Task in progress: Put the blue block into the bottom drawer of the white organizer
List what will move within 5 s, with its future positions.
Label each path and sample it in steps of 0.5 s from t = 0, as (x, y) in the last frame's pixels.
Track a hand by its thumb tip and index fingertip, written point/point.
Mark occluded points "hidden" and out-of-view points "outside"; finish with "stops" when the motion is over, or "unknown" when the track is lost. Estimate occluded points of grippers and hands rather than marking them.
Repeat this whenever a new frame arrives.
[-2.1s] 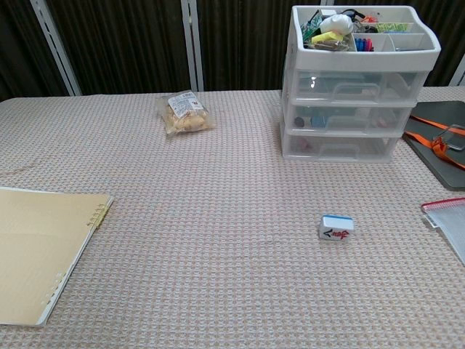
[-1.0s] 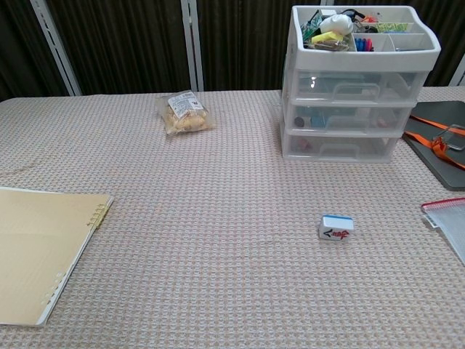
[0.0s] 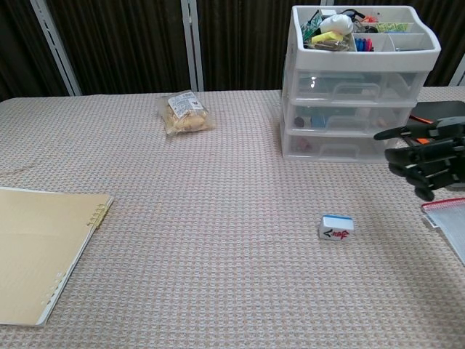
blue and white block: (336, 228) (336, 228) (336, 228) (336, 228) (336, 228) (336, 228) (336, 228) (337, 229) (337, 239) (336, 249) (336, 249)
clear plastic drawer with pink trinket: (336, 141) (336, 141) (336, 141) (336, 141) (336, 141) (335, 142) (330, 150) (324, 162) (322, 166) stops
white drawer organizer: (352, 84) (352, 84) (352, 84) (352, 84) (352, 84) (350, 84) (346, 86) (341, 88) stops
black and silver robot hand: (375, 137)/(386, 153) (328, 153)/(325, 156) (323, 148)/(320, 145) (322, 151)/(321, 145) (321, 151)/(325, 145) (318, 153)/(324, 149) (311, 162)/(319, 160) (301, 175)/(312, 175) (297, 177)/(305, 172) (309, 188)/(309, 170) (370, 244)/(355, 194)

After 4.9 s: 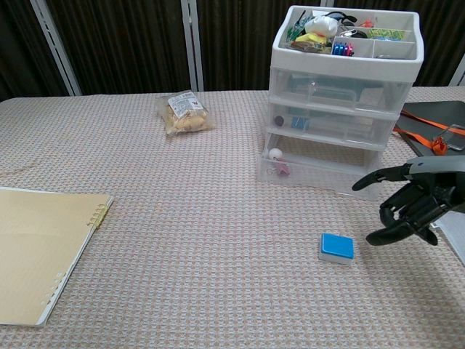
blue and white block: (336, 249) (336, 249) (336, 249) (335, 249) (333, 234) (344, 163) (355, 142) (363, 181) (361, 182) hidden hidden
black and silver robot hand: (368, 238)/(354, 189) (379, 267)/(362, 212) (352, 271)/(341, 228) (343, 263)/(338, 231) (340, 246)/(339, 222) (350, 176)/(351, 152) (360, 153)/(362, 132) (360, 156)/(365, 130) (358, 169)/(336, 116) (382, 213)/(328, 180) (369, 220)/(320, 200)

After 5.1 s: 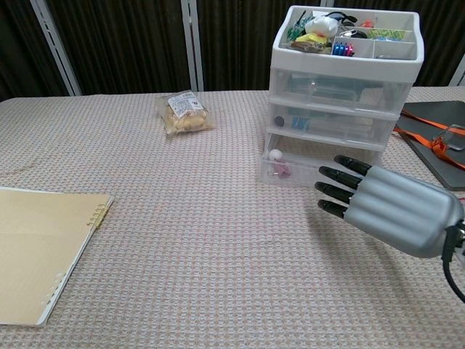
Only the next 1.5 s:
clear plastic drawer with pink trinket: (322, 167) (322, 158) (327, 144) (327, 144)
black and silver robot hand: (367, 222)/(319, 204) (360, 204)/(324, 188) (376, 185)/(343, 167) (389, 193)/(349, 164)

